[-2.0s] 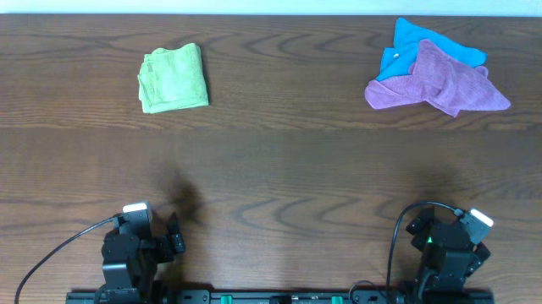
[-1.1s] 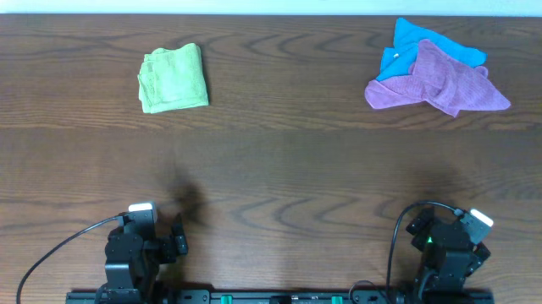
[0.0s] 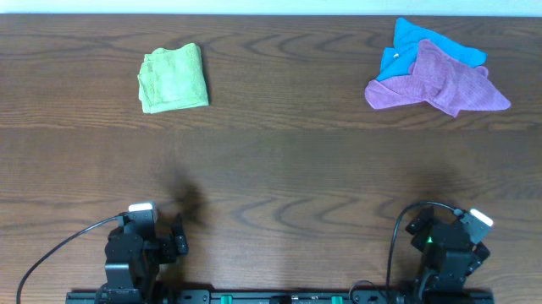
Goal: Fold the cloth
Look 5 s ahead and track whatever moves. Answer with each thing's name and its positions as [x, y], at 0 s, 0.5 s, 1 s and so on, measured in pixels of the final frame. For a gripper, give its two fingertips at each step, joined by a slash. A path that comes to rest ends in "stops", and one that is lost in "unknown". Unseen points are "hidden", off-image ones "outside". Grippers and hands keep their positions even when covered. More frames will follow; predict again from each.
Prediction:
purple cloth with white tag: [457, 81] [457, 81] [457, 81] [457, 81] [457, 81] [457, 81] [457, 81] [453, 77] [407, 56] [343, 48] [325, 81]
robot's right gripper: [431, 208]/[470, 235] [403, 164]/[440, 177] [438, 64]/[479, 85] [450, 68]/[485, 95] [448, 73]/[481, 97] [446, 77]/[460, 85] [444, 74]/[465, 82] [446, 85]/[446, 85] [408, 22]/[408, 22] [345, 39]/[345, 39] [314, 45]/[314, 45]

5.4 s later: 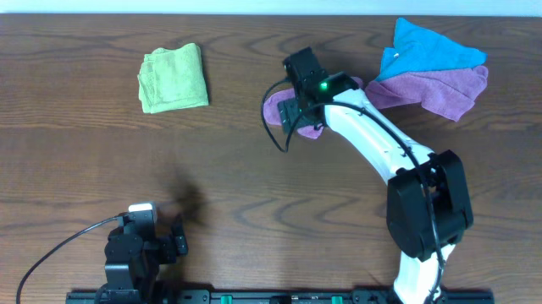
purple cloth with white tag: [310, 106] [310, 106] [310, 106] [310, 106] [311, 105] [316, 85] [310, 80] [295, 113] [297, 114] [303, 114] [308, 115]
robot's right gripper: [288, 119]/[322, 111] [281, 106]/[320, 97] [311, 81]/[345, 63] [308, 84]/[335, 68] [309, 99]/[332, 81] [322, 88]/[322, 88] [308, 26]/[308, 26] [276, 112]/[309, 87] [302, 77]/[337, 62] [294, 85]/[305, 85] [305, 91]/[305, 91]

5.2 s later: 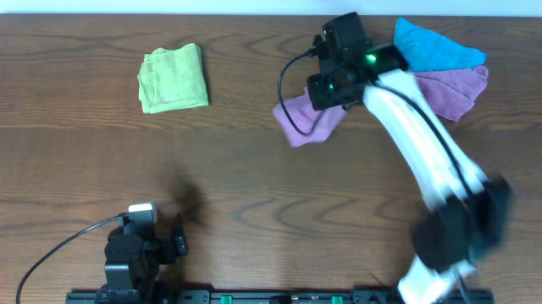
purple cloth with white tag: [311, 116] [348, 171] [335, 144] [304, 123] [298, 153] [302, 168] stops
robot's left gripper: [137, 220]/[179, 217] [137, 220]/[179, 217] [137, 220]/[179, 217] [137, 220]/[179, 217] [137, 220]/[179, 217] [137, 220]/[179, 217] [137, 219]/[178, 216] [154, 207]/[179, 190] [182, 206]/[213, 197] [210, 198]/[246, 203] [247, 177]/[276, 188]
robot's right gripper: [320, 95]/[320, 95] [380, 163]/[380, 163] [349, 110]/[349, 110] [312, 103]/[312, 103] [251, 169]/[289, 142] [305, 195]/[347, 176] [306, 233]/[344, 212] [293, 211]/[329, 199] [294, 211]/[330, 204] [332, 206]/[372, 216] [313, 189]/[351, 194]

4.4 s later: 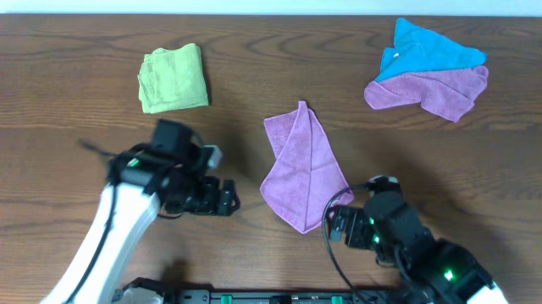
purple cloth with white tag: [302, 168] [302, 168] [302, 168] [300, 171] [295, 179] [292, 184] [292, 184] [294, 185] [297, 188] stops
robot's left gripper: [201, 202]/[237, 205] [238, 178]/[268, 187] [258, 182]/[286, 194] [268, 194]/[274, 196] [259, 215]/[260, 215] [253, 226]/[254, 226] [253, 226]/[254, 226] [250, 233]/[251, 233] [235, 237]/[265, 238] [256, 249]/[281, 252] [267, 238]/[270, 239]
robot's right gripper: [326, 214]/[365, 219] [315, 188]/[353, 195] [313, 192]/[351, 192] [316, 191]/[355, 189] [325, 208]/[365, 206] [332, 197]/[368, 202] [353, 203]/[353, 203] [368, 205]/[368, 205] stops

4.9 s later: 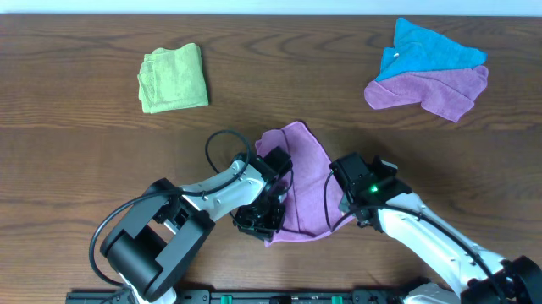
purple cloth with white tag: [300, 186] [296, 179] [293, 175] [293, 175] [293, 175] [293, 175] [293, 175] [295, 172] [299, 168] [303, 165] [303, 164]
robot's left gripper: [268, 240]/[271, 241] [250, 223]/[258, 223] [222, 226]/[246, 226] [240, 168]/[268, 168] [270, 134]/[271, 134] [283, 155]/[284, 155] [278, 159]/[279, 159] [273, 163]/[274, 164] [257, 177]/[258, 177] [247, 178]/[249, 179] [263, 174]/[271, 176]
robot's right gripper: [365, 204]/[365, 204] [369, 194]/[369, 194] [348, 187]/[386, 204] [332, 150]/[339, 150] [327, 132]/[327, 132] [311, 124]/[311, 124] [308, 136]/[308, 136] [313, 141]/[313, 141] [323, 137]/[323, 137] [331, 136]/[331, 136] [332, 136]/[332, 136]

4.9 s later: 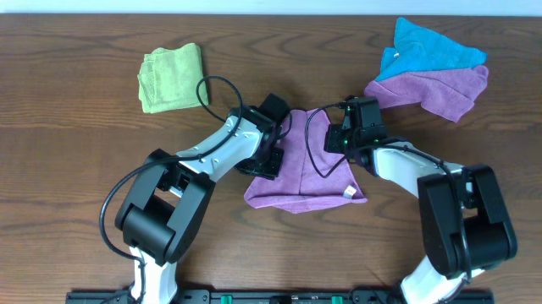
robot's left gripper: [261, 174]/[271, 176] [265, 179]/[266, 180] [236, 179]/[236, 180] [217, 186]/[234, 189] [215, 195]/[238, 198] [228, 203]/[251, 206] [237, 203]/[260, 205] [240, 220]/[262, 220] [240, 221]/[261, 220] [243, 210]/[267, 211] [241, 205]/[263, 206]
robot's right gripper: [332, 136]/[332, 136] [332, 136]/[332, 136] [333, 135]/[333, 135] [335, 131]/[343, 132] [326, 129]/[348, 131] [330, 134]/[354, 137] [330, 136]/[354, 137] [329, 136]/[351, 137] [326, 157]/[334, 156] [331, 153]/[333, 153] [322, 155]/[322, 155]

